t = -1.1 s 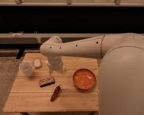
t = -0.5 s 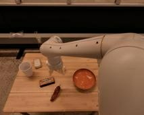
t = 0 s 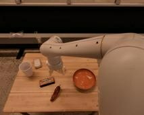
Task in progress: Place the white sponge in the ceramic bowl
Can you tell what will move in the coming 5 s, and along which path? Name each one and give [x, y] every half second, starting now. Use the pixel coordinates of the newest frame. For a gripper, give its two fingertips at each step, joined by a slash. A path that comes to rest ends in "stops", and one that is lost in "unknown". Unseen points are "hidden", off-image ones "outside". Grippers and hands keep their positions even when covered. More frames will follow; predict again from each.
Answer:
robot's right gripper: [50, 76]/[64, 74] [50, 76]/[64, 74] [50, 76]/[64, 74] [50, 75]/[64, 73] [40, 71]/[53, 68] [34, 66]/[46, 63] [33, 63]/[44, 60] [31, 65]/[42, 61] [30, 66]/[40, 62] [31, 66]/[42, 62] [36, 65]/[40, 63]

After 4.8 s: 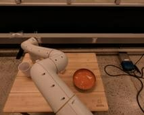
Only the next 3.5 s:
white sponge: [38, 63] [39, 60] [44, 60] [55, 62] [68, 65] [78, 69] [79, 72] [81, 75]
robot's right gripper: [35, 66]/[42, 63] [37, 62]/[38, 61] [43, 60]/[43, 60] [54, 63]/[55, 62] [67, 66]/[68, 65] [73, 69]/[80, 69] [72, 71]/[86, 69] [74, 72]/[87, 70]

